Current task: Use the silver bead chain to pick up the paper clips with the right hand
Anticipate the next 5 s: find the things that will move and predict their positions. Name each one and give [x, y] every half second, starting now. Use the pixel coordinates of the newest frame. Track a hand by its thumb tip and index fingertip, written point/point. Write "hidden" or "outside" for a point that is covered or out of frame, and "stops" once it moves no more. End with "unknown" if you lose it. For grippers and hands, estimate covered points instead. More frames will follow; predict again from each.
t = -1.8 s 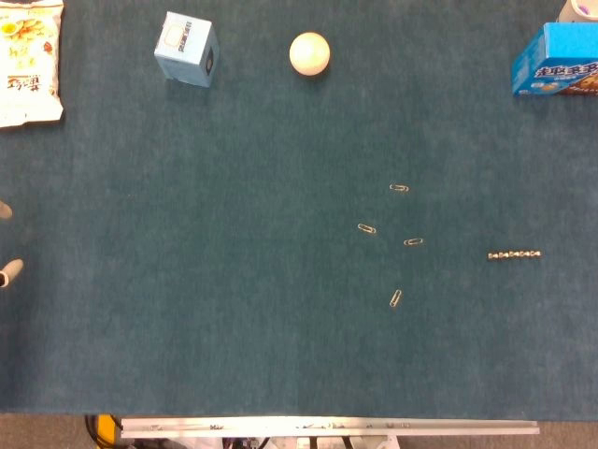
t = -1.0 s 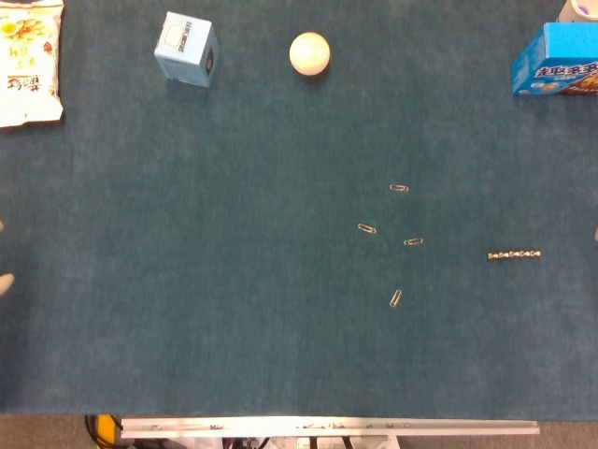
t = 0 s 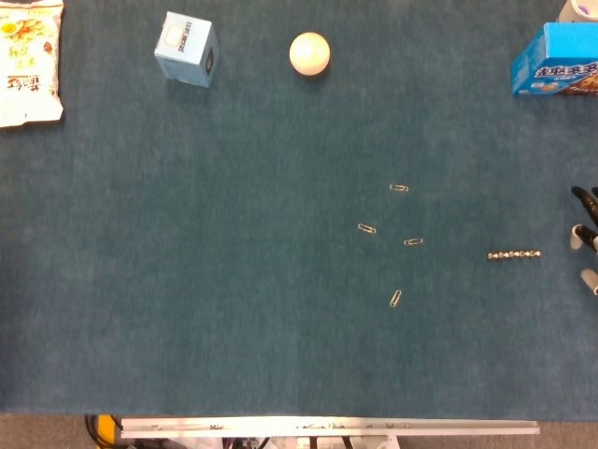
right robot hand: [584, 272]/[576, 247] [571, 266]/[565, 246] [559, 254]/[556, 238] [545, 235]/[543, 222] [542, 239]/[535, 220] [555, 269]/[537, 230] [548, 272]/[531, 235] [539, 271]/[527, 244] [537, 267]/[528, 245] [532, 263]/[526, 246] [531, 261]/[527, 248]

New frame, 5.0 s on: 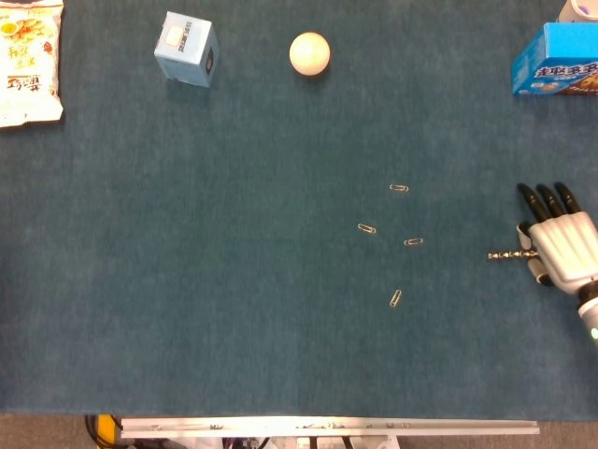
silver bead chain: [514, 254] [514, 254] [512, 255] [501, 246] [479, 238] [455, 241] [442, 244] [432, 256] [423, 286] [421, 297] [421, 283]
metal paper clip: [413, 241] [413, 241] [413, 241] [413, 241] [413, 241] [413, 241] [415, 238] [408, 246] [398, 277] [397, 289] [397, 275]
metal paper clip: [395, 298] [395, 298] [395, 298] [395, 298] [395, 298] [395, 298] [395, 298] [395, 298] [395, 298] [397, 299] [398, 284]
right robot hand: [531, 261]/[527, 248] [530, 260]/[527, 248] [529, 260]/[527, 249] [515, 256]/[513, 245] [494, 248]/[491, 238] [469, 251]/[466, 240] [455, 255]/[451, 245] [445, 268]/[440, 257] [437, 295]/[430, 284] [435, 306]/[429, 295] [435, 293]/[429, 283]

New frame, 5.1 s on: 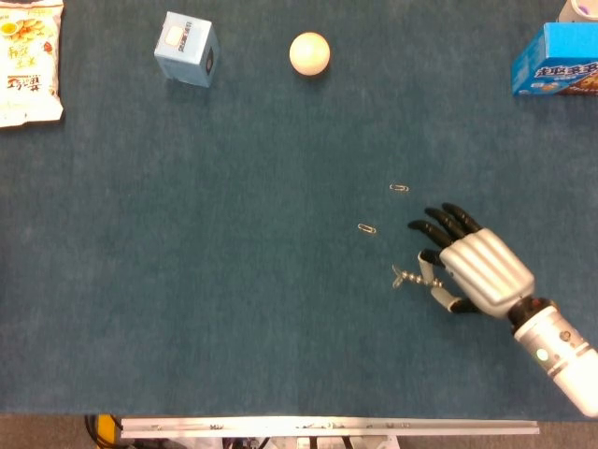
silver bead chain: [421, 280] [414, 253] [417, 230] [426, 210] [427, 197] [426, 195] [425, 192] [427, 190] [443, 201] [473, 208] [495, 214]
metal paper clip: [397, 271] [389, 244] [393, 219] [403, 200] [406, 187] [406, 184] [405, 180] [407, 178] [422, 190] [451, 196] [473, 203]
metal paper clip: [398, 281] [390, 253] [393, 229] [403, 210] [405, 196] [405, 194] [403, 190] [405, 188] [420, 200] [450, 206] [473, 213]
metal paper clip: [399, 188] [399, 188] [399, 188] [399, 188] [399, 188] [401, 190] [400, 187] [402, 185] [418, 198] [449, 205] [469, 209]
right robot hand: [435, 290]/[429, 280] [425, 264]/[420, 254] [427, 241]/[423, 231] [435, 222]/[432, 211] [436, 208]/[434, 198] [435, 206]/[434, 195] [433, 201]/[432, 192] [434, 200]/[432, 191] [451, 212]/[448, 202] [479, 219]/[476, 209] [502, 224]/[498, 210]

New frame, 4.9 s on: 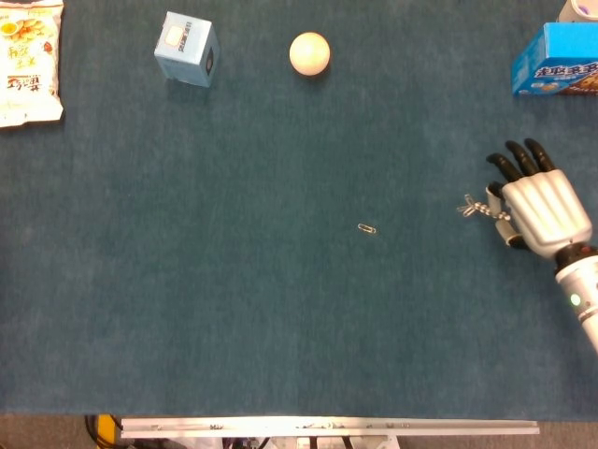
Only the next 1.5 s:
silver bead chain: [492, 211] [508, 225] [519, 235] [522, 238]
metal paper clip: [469, 201] [490, 212] [501, 219] [503, 221]
metal paper clip: [469, 211] [488, 221] [496, 224] [496, 224]
metal paper clip: [465, 208] [485, 216] [491, 218] [491, 217]
right robot hand: [499, 223]/[496, 213] [515, 229]/[504, 195] [551, 226]/[533, 169] [586, 235]/[573, 165]

